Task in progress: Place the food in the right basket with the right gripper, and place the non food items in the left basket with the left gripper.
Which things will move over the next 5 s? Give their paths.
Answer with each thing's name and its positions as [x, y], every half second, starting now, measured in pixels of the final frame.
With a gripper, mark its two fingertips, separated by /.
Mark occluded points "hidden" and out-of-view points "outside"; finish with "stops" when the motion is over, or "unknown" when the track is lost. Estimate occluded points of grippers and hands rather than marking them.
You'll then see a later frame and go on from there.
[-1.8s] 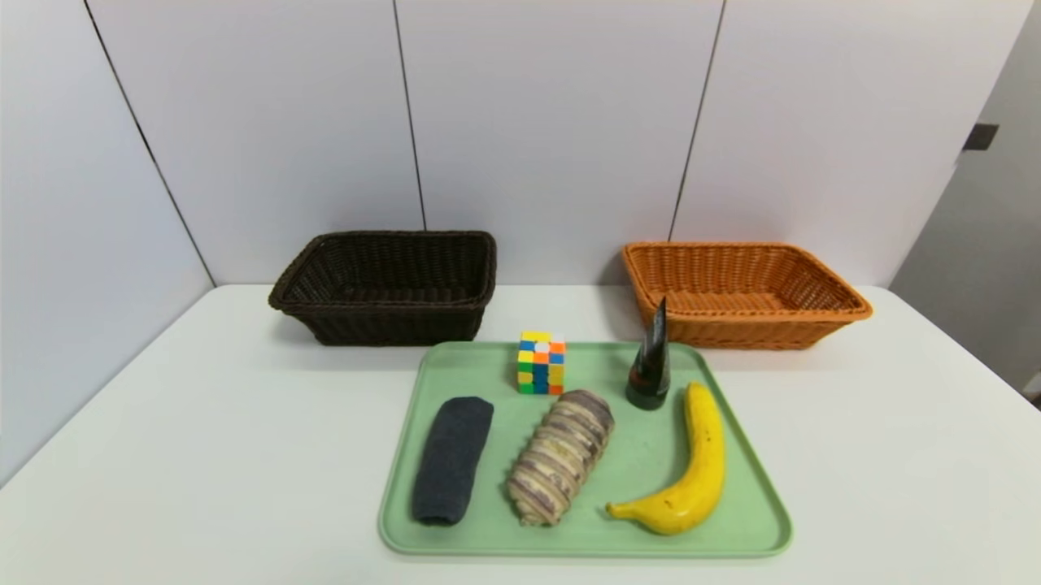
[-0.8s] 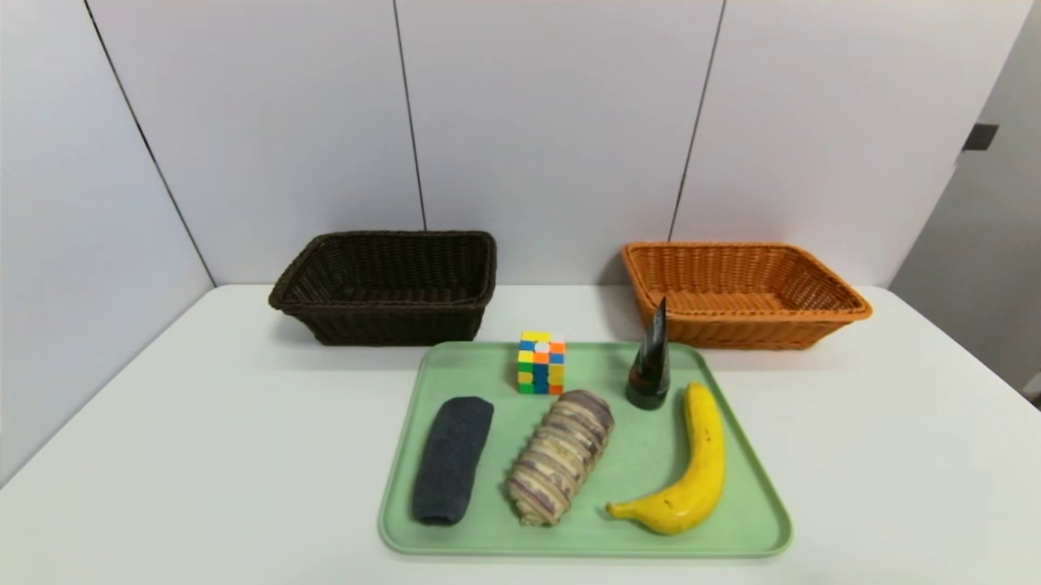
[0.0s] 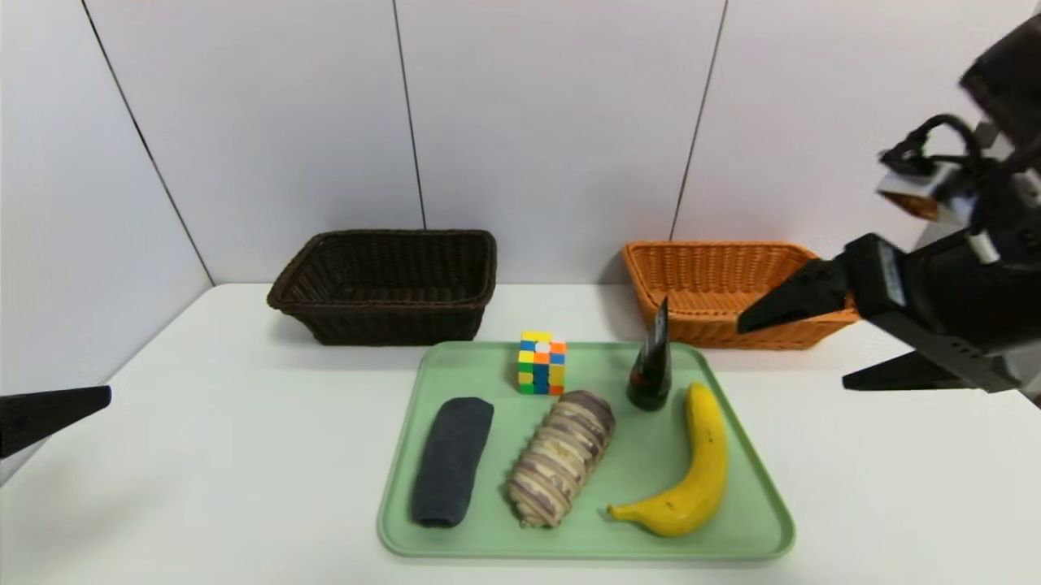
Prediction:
yellow banana: [693, 478] [693, 478] [693, 478] [693, 478] [693, 478] [693, 478] [693, 478] [693, 478] [694, 476] [710, 464] [772, 333]
robot's left gripper: outside/[111, 386] [111, 343]/[209, 344] [172, 342]/[266, 339] [187, 339]/[279, 337] stops
robot's right gripper: [739, 337]/[839, 386] [693, 403]/[806, 457] [666, 416]/[777, 473] [667, 421]/[775, 471] [666, 444]/[772, 492] [656, 455]/[759, 501] [653, 461]/[754, 509] [672, 474]/[728, 501] [691, 480]/[715, 492] [710, 456]/[736, 470] [775, 343]/[799, 362]

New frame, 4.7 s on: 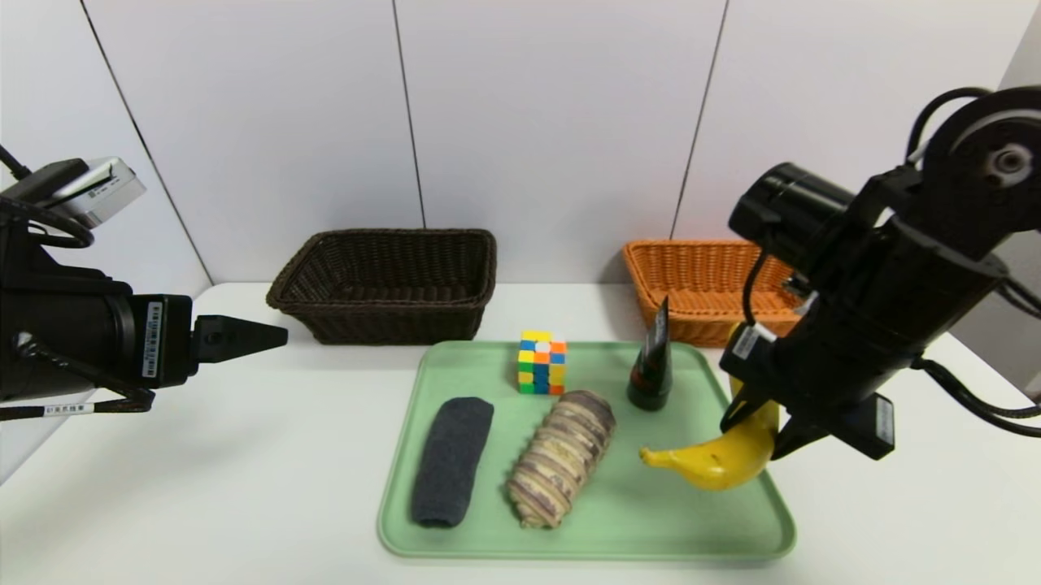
yellow banana: [735, 442] [797, 248] [776, 192] [754, 226] [732, 259] [711, 291] [711, 292] [711, 292] [711, 292] [711, 292] hidden
robot's left gripper: [189, 335]/[281, 334] [197, 338]/[289, 339] [201, 340]/[292, 341] [200, 345]/[291, 343] [201, 345]/[293, 344] [201, 348]/[293, 347] [201, 351]/[293, 351] [202, 352]/[293, 353] [200, 366]/[291, 371] [228, 377]/[317, 386] [243, 380]/[331, 393]
robot's right gripper: [739, 428]/[765, 445] [793, 232]/[811, 254] [782, 194]/[789, 213] [745, 245]/[751, 261] [731, 264]/[737, 279] [722, 255]/[738, 295] [732, 200]/[751, 259] [646, 158]/[694, 255] [595, 320]/[707, 418] [596, 381]/[712, 426] [572, 413]/[690, 454]

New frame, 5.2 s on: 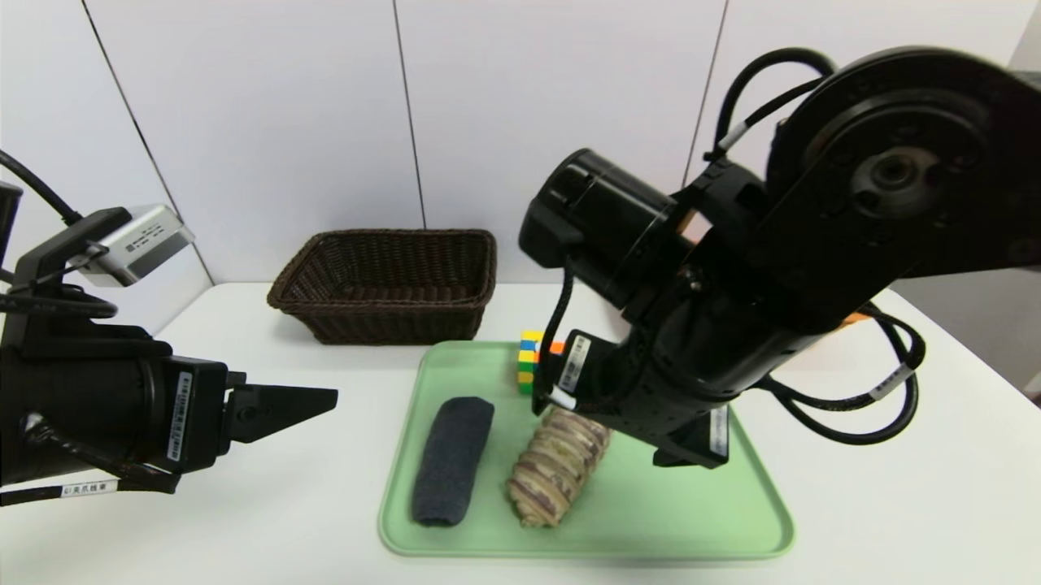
striped bread roll: [561, 457] [561, 457] [561, 457] [561, 457] [560, 457] [563, 440] [569, 418] [657, 303] [800, 125] [789, 180] [765, 224]
robot's left gripper: [243, 380]/[331, 394] [244, 383]/[332, 397] [244, 386]/[332, 400] [244, 390]/[332, 405] [244, 393]/[331, 409] stops
robot's right gripper: [541, 416]/[654, 458] [526, 439]/[627, 476] [530, 442]/[622, 476] [529, 441]/[595, 468] [558, 456]/[563, 458] [569, 452]/[574, 454] [566, 428]/[572, 431] [654, 205]/[658, 213] [799, 125]/[801, 130] [795, 181]/[796, 185] [763, 226]/[764, 230]

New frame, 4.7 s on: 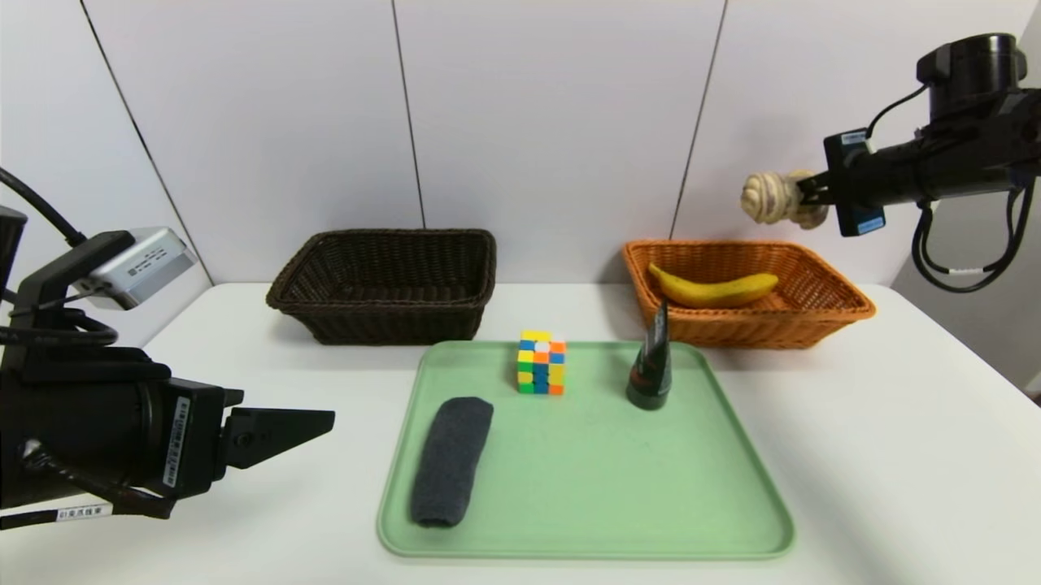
striped bread roll: [786, 198] [756, 235] [753, 249] [749, 262] [736, 272] [725, 280] [746, 295] [754, 301] stops
robot's left gripper: [241, 398]/[328, 415] [241, 398]/[329, 415] [242, 398]/[329, 414] [240, 397]/[327, 414] [239, 398]/[327, 415] [239, 398]/[327, 416] [250, 363]/[336, 375] [250, 307]/[340, 311] [261, 279]/[357, 292] [364, 261]/[456, 282] [482, 287]/[571, 304]
robot's right gripper: [785, 196]/[786, 200] [757, 233]/[758, 237] [747, 238]/[754, 260] [744, 221]/[757, 269] [736, 219]/[757, 275] [722, 222]/[747, 280] [734, 187]/[757, 251] [770, 138]/[800, 214] [804, 134]/[861, 220] [875, 230]/[974, 275] [860, 266]/[953, 304]

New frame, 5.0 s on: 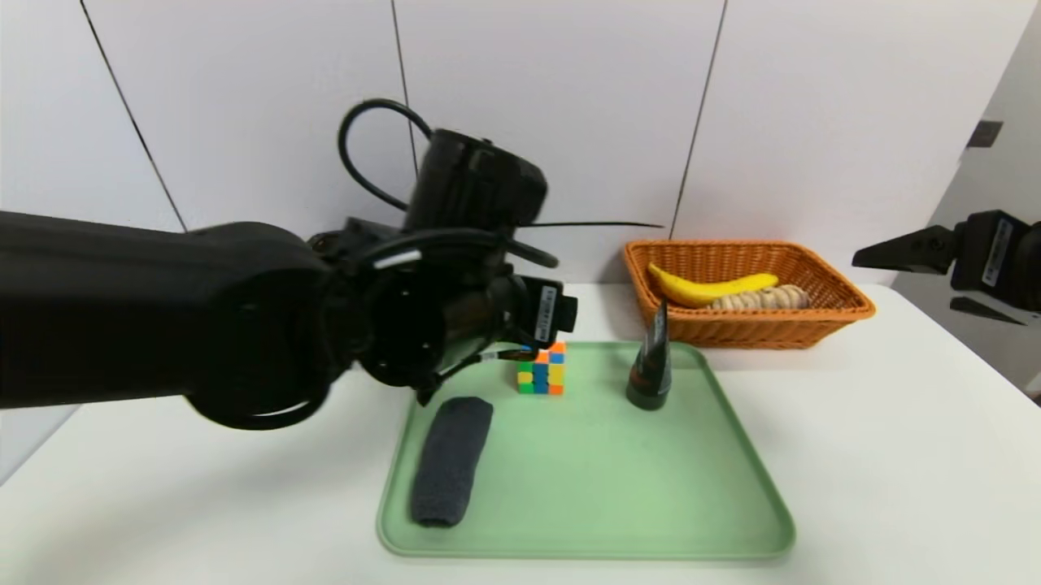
Rubik's cube: [542, 364] hidden hidden hidden hidden hidden hidden [548, 237] [425, 185] [342, 220] [356, 252]
robot's left gripper: [482, 287]/[571, 304] [533, 337]/[616, 354] [525, 342]/[604, 358] [512, 342]/[587, 355] [516, 346]/[589, 359] [522, 353]/[574, 363] [531, 356]/[572, 364] [562, 283]/[611, 287] [397, 169]/[443, 166] [325, 219]/[365, 215] [341, 246]/[376, 244]
robot's right gripper: [860, 266]/[953, 304] [822, 289]/[910, 290] [820, 293]/[907, 293] [823, 301]/[911, 301] [824, 302]/[913, 302] [823, 305]/[912, 303] [823, 305]/[911, 303] [820, 309]/[909, 308] [814, 307]/[901, 306] [805, 311]/[891, 313] [793, 322]/[876, 324]

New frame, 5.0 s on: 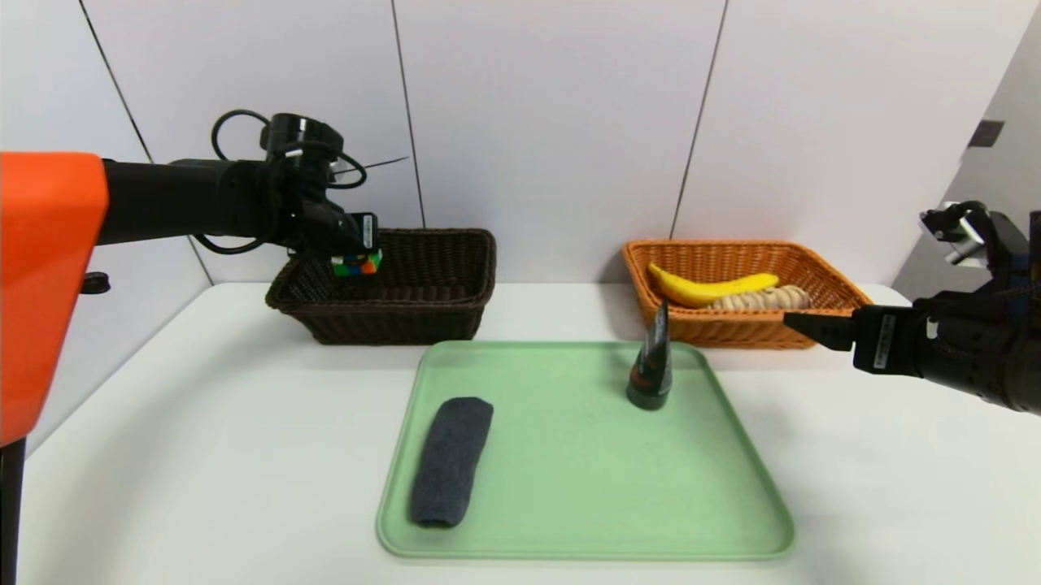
Rubik's cube: [356, 252] [363, 284] [361, 297] [361, 297] [361, 297] hidden [361, 297] stops
rolled dark grey towel: [452, 460] [452, 460] [452, 460] [452, 460] [452, 460] [452, 460] [452, 460] [453, 456] [455, 452] [452, 424] [440, 349]
robot's left gripper: [341, 246]/[376, 244] [348, 268]/[385, 267] [342, 250]/[394, 248] [353, 192]/[424, 194] [338, 330]/[432, 344] [372, 423]/[475, 433] [409, 443]/[505, 454] [413, 456]/[503, 468] [438, 460]/[482, 465] [467, 418]/[479, 419] [436, 256]/[447, 255]
robot's right gripper: [793, 322]/[876, 324] [780, 321]/[861, 323] [773, 319]/[853, 321] [770, 324]/[849, 326] [769, 330]/[848, 332] [766, 335]/[844, 337] [762, 339]/[840, 340] stops

